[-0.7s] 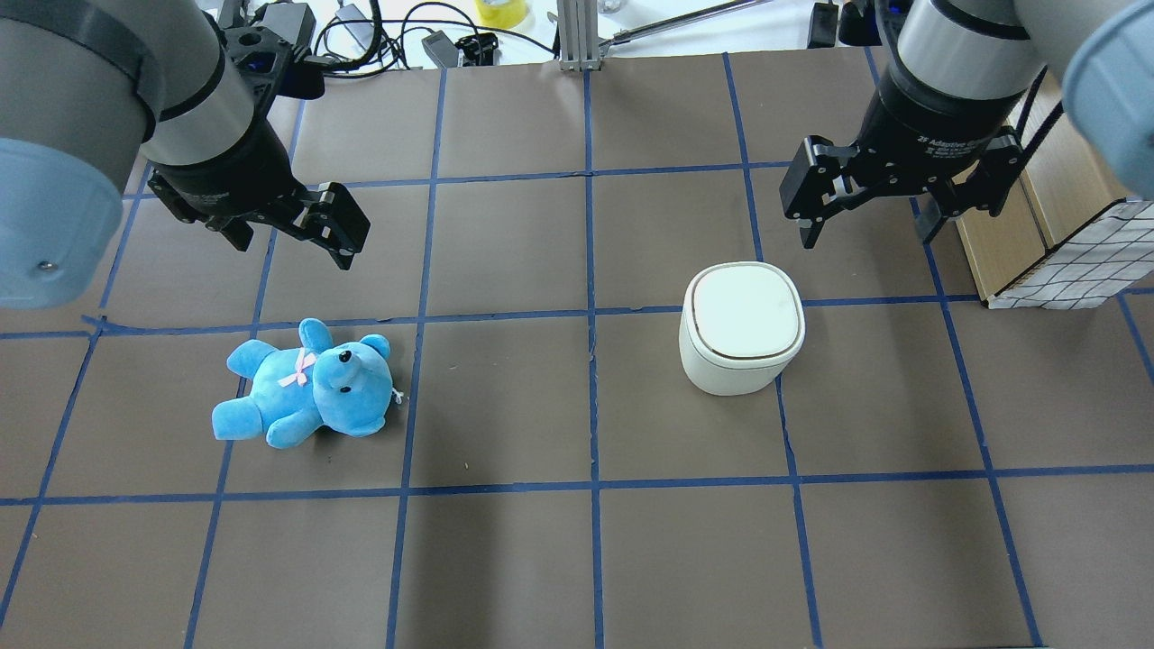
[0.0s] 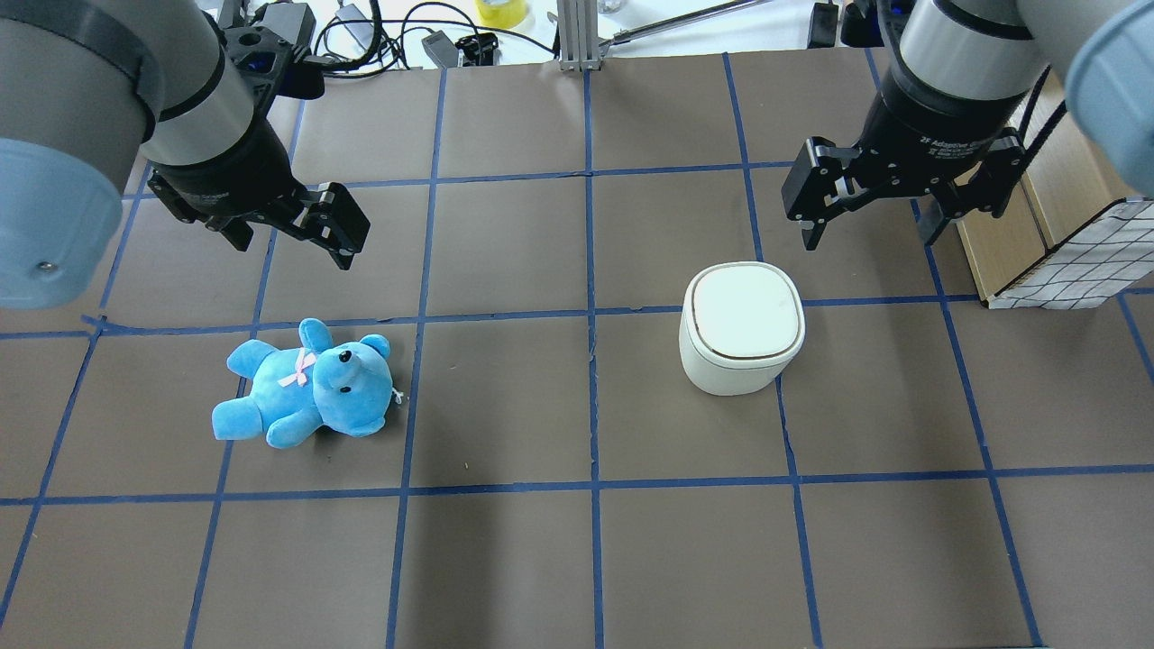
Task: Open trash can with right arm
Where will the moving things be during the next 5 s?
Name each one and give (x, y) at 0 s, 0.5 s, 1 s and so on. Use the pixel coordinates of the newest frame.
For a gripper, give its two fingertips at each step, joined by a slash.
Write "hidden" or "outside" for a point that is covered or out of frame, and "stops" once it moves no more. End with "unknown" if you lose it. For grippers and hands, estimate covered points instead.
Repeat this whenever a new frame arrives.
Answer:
robot's right gripper: (812, 244)/(920, 240) (812, 245)/(919, 241) (811, 246)/(919, 243) (805, 248)/(899, 245) (819, 259)/(846, 258) (802, 271)/(826, 271) (799, 284)/(808, 284) (793, 298)/(794, 298) (791, 313)/(791, 313) (791, 310)/(792, 310) (788, 266)/(828, 266)

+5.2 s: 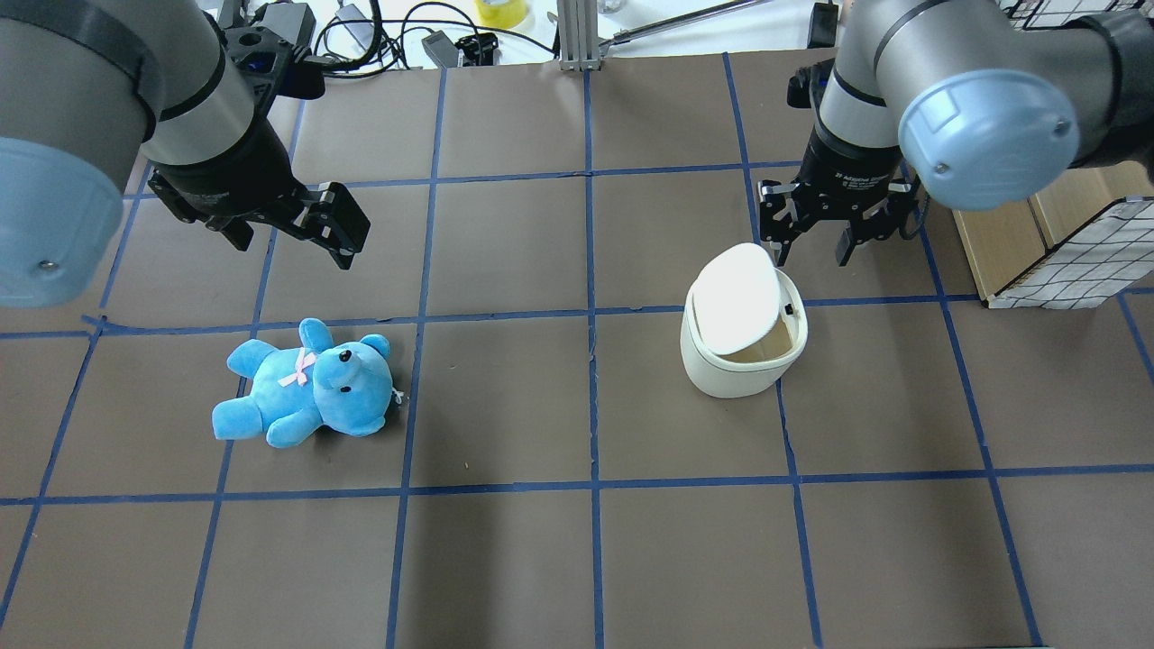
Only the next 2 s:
robot's right gripper: (787, 251)/(855, 251) (813, 218)/(916, 216) (825, 208)/(934, 205) (816, 210)/(924, 208) (816, 210)/(923, 208)

